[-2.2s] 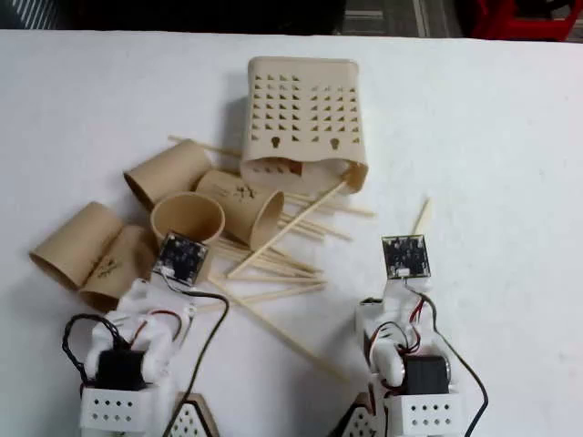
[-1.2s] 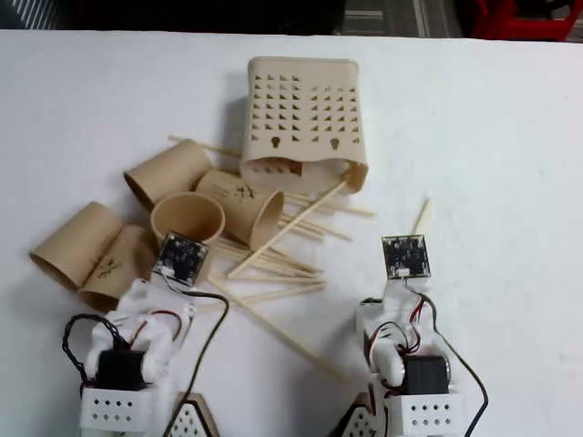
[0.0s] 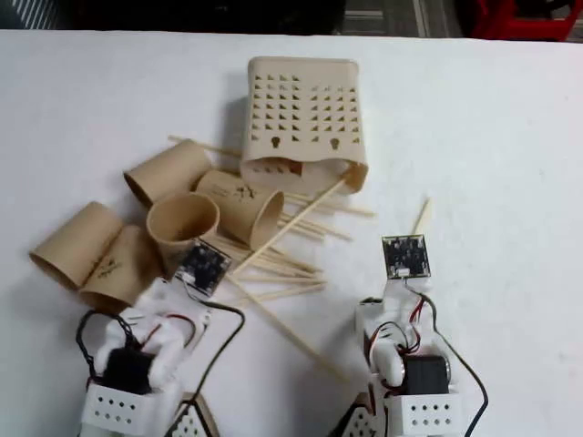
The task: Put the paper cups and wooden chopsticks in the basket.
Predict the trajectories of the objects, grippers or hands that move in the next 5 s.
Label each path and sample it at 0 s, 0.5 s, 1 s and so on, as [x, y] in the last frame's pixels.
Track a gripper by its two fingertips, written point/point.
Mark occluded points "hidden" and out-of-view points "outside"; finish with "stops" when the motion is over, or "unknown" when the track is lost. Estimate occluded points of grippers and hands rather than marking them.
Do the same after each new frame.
beige plastic basket: [303, 124] [303, 124] [303, 124] [303, 124] [303, 124] [306, 120] [329, 121] [356, 123] [378, 124] [379, 121] [379, 119]
wooden chopstick: [291, 225] [291, 225] [291, 225] [291, 225] [291, 225] [289, 226] [294, 243] [302, 263] [308, 280] stops
left gripper: [195, 278]/[202, 281] [188, 270]/[195, 274] [162, 266]/[169, 268] stops
right gripper: [393, 278]/[400, 278] [386, 248]/[410, 250] [361, 202]/[386, 205] [347, 170]/[373, 160] [346, 158]/[367, 149] [351, 147]/[367, 143] [379, 136]/[393, 134] [412, 126]/[425, 126] [439, 118]/[451, 119] [438, 114]/[451, 116] [436, 112]/[453, 114]

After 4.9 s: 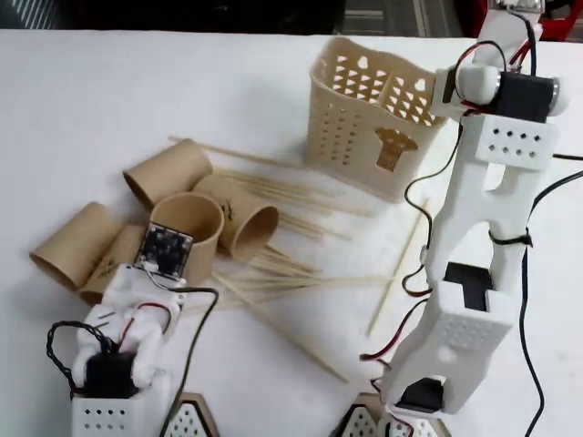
brown paper cup: [236, 216] [236, 216] [236, 216] [236, 216] [233, 217] [230, 218] [256, 215] [299, 170] [341, 126] [379, 91] [398, 93]
brown paper cup: [188, 237] [188, 237] [188, 237] [187, 237] [185, 236] [175, 233] [170, 231] stops
brown paper cup: [119, 268] [119, 268] [119, 268] [119, 268] [119, 268] [113, 267] [104, 266] stops
brown paper cup: [77, 245] [77, 245] [77, 245] [77, 245] [77, 245] [69, 241] [51, 228] stops
right gripper: [437, 111]/[452, 114] [432, 114]/[457, 117] [306, 200]/[321, 185] [251, 239]/[261, 219] [244, 232]/[252, 211] [247, 222]/[254, 213] [270, 214]/[277, 206] [317, 170]/[325, 164] [365, 126]/[373, 121] [406, 92]/[415, 88] [421, 96]/[432, 94]

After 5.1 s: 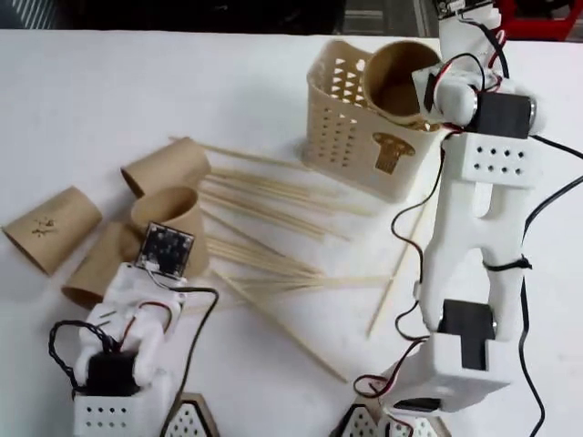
brown paper cup: [402, 94] [407, 111] stops
brown paper cup: [171, 230] [171, 230] [171, 230] [171, 230] [172, 232] [176, 238] [180, 244] [183, 247] [198, 199] [280, 124] [364, 62]
left gripper: [163, 265]/[170, 267] [163, 265]/[170, 267] [143, 268]/[150, 268] [123, 270]/[130, 270] [107, 272]/[114, 271] stops
right gripper: [424, 96]/[435, 95] [424, 98]/[444, 96] [349, 134]/[367, 124] [275, 170]/[291, 151] [213, 202]/[228, 178] [202, 219]/[218, 201] [192, 237]/[208, 225] [197, 243]/[207, 235] [219, 200]/[228, 194] [306, 137]/[315, 135] [390, 84]/[400, 87]

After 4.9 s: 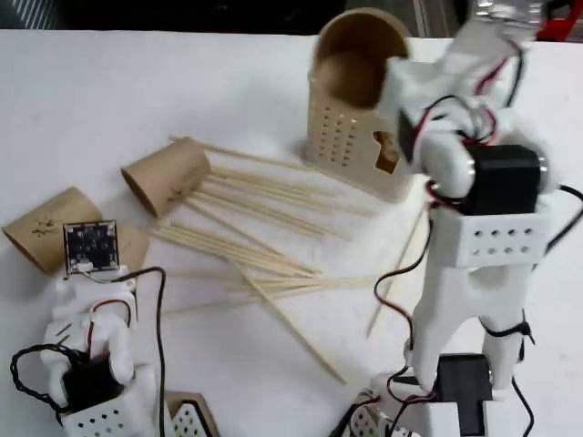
brown paper cup: [359, 62] [382, 64] [405, 66] [428, 67] [430, 72] [432, 76] [424, 85] [417, 94] [411, 101] stops
right gripper: [387, 84]/[397, 86] [403, 86]/[413, 89] [419, 87]/[428, 92] [435, 89]/[444, 95] [438, 92]/[447, 98] [441, 96]/[450, 101] [433, 100]/[443, 105] [426, 103]/[436, 109] [416, 109]/[430, 114] [399, 120]/[428, 124] [397, 136]/[426, 135]

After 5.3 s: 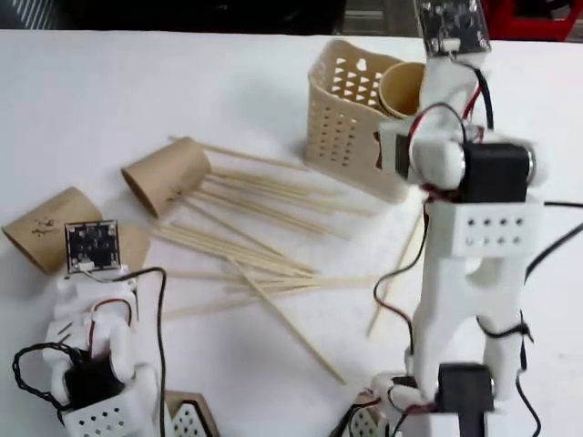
brown paper cup: [110, 266] [111, 265] [111, 265] [111, 265] [111, 266] [114, 263] [126, 249] [128, 244] [128, 242] [125, 247] [123, 248]
left gripper: [107, 272]/[116, 271] [100, 276]/[129, 267] [92, 281]/[141, 263] [82, 281]/[140, 262] [86, 294]/[142, 280] [97, 286]/[150, 276] [114, 269]/[173, 265] [117, 259]/[158, 255] [117, 249]/[142, 245] [112, 254]/[158, 250] [105, 273]/[162, 263]
right gripper: [396, 146]/[425, 142] [365, 197]/[390, 191] [334, 249]/[355, 240] [327, 260]/[347, 250] stops

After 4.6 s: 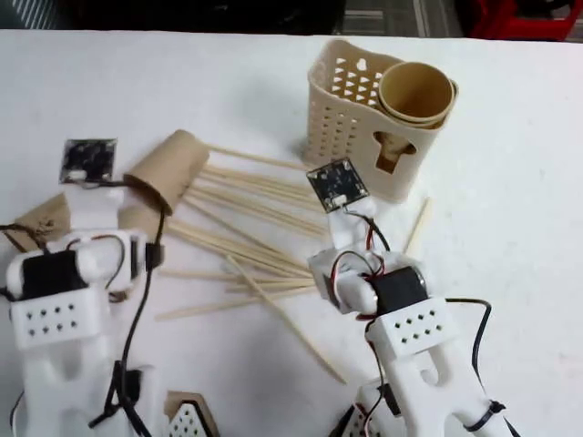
brown paper cup: [124, 248] [123, 248] [124, 244] [108, 232] [79, 209] [135, 147] [243, 78] [343, 64] [388, 70] [401, 74] [405, 72]
left gripper: [111, 256]/[163, 252] [104, 278]/[162, 266] [114, 261]/[165, 263] [117, 242]/[129, 246] [86, 222]/[111, 227] [138, 164]/[157, 174] [248, 94]/[261, 107] [349, 80]/[360, 94] [393, 85]/[403, 98] [404, 88]/[414, 100] [407, 85]/[417, 97]
right gripper: [327, 263]/[347, 253] [327, 263]/[347, 253] [327, 263]/[347, 253] [327, 263]/[347, 253] [327, 265]/[346, 255] [310, 289]/[324, 275] [306, 296]/[319, 281] stops

